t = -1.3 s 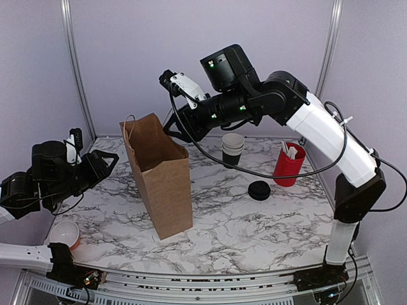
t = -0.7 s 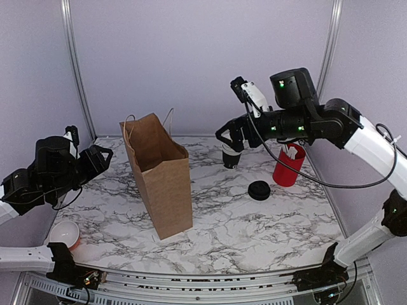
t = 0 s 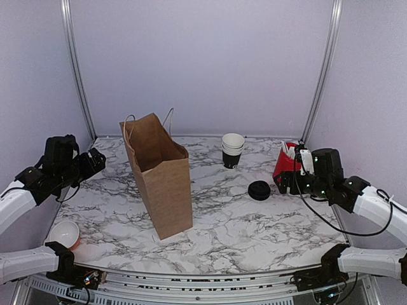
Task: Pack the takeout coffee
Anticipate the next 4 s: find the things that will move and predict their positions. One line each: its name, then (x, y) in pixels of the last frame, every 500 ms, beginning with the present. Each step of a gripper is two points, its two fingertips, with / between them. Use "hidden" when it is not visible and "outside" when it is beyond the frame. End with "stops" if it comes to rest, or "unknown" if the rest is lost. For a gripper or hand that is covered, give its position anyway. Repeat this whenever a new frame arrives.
robot's left gripper: (84, 171)/(104, 158) (83, 184)/(102, 170) (79, 188)/(99, 178) (68, 177)/(90, 169) (67, 175)/(89, 168) (71, 170)/(93, 165) stops
robot's right gripper: (275, 178)/(297, 177) (293, 183)/(315, 186) (311, 186)/(332, 191) (307, 174)/(328, 177) (305, 175)/(326, 179) (303, 166)/(325, 169) stops

